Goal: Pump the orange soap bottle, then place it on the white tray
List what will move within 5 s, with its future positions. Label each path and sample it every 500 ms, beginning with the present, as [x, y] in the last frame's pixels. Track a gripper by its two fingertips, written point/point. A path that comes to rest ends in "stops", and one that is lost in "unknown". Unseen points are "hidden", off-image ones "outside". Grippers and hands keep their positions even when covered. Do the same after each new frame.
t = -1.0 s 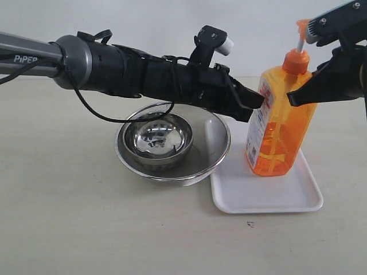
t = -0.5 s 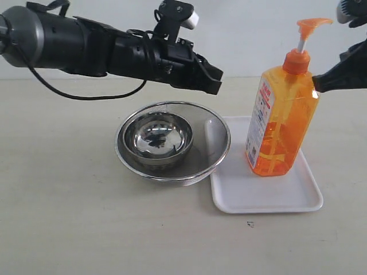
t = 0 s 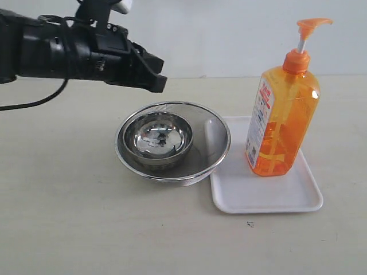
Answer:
robot's left gripper: [159, 64]/[161, 65] [111, 83]/[114, 84] [80, 98]/[83, 100] [80, 98]/[83, 100] [80, 98]/[83, 100] [80, 98]/[83, 100] [80, 98]/[83, 100] [80, 98]/[83, 100] [80, 98]/[83, 100] [80, 98]/[83, 100] outside
robot's right gripper: outside outside [362, 125]/[362, 125] [362, 125]/[362, 125] outside outside outside outside stops

